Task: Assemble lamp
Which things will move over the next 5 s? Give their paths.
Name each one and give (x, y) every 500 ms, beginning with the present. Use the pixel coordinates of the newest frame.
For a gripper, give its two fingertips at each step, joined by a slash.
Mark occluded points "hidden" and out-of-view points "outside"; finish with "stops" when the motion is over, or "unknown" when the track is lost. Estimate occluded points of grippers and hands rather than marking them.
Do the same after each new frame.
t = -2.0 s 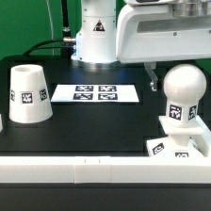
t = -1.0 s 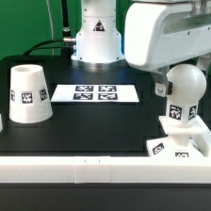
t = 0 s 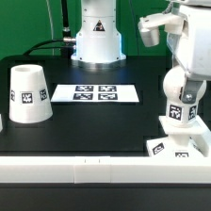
white lamp bulb: (184, 94) (184, 94) (183, 93) (182, 93) (181, 93) (180, 92) (177, 90) (174, 90) stops
white lamp base: (178, 145) (178, 145) (178, 145) (177, 145) (176, 144) (172, 143) (167, 142) stops
gripper: (189, 99)/(178, 84) (196, 100)/(174, 83) (192, 98)/(175, 85) (181, 98)/(178, 84) (171, 97)/(188, 85) (166, 95)/(193, 86) (160, 91)/(195, 86) (154, 86)/(195, 81) (116, 67)/(155, 62) (120, 69)/(159, 63) (69, 58)/(105, 51)

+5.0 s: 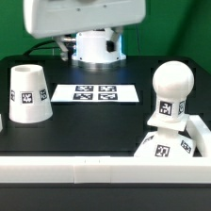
white lamp shade: (30, 95) (30, 95) (30, 95) (30, 95) (30, 95) (32, 94) (40, 91) (48, 88) (75, 64) (102, 41) (129, 24)
gripper: (69, 58)/(105, 51) (48, 55)/(84, 48) (38, 58)/(71, 51) (32, 66)/(63, 58) (28, 78)/(59, 69) (34, 77)/(53, 71) (43, 74)/(45, 74) (56, 70)/(58, 70) (101, 34)/(103, 33) (120, 17)/(122, 16) (144, 1)/(147, 1)

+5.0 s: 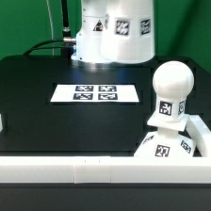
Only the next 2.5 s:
white lamp shade: (129, 24) (168, 5) (175, 41) (173, 69) (169, 82) (165, 96)
white lamp base: (166, 142) (166, 142) (166, 142) (166, 142) (165, 140) (160, 140)
gripper: (144, 1)/(147, 1) outside (198, 17)/(201, 17) (195, 45)/(197, 44) (191, 57)/(194, 56) (185, 58)/(196, 56)

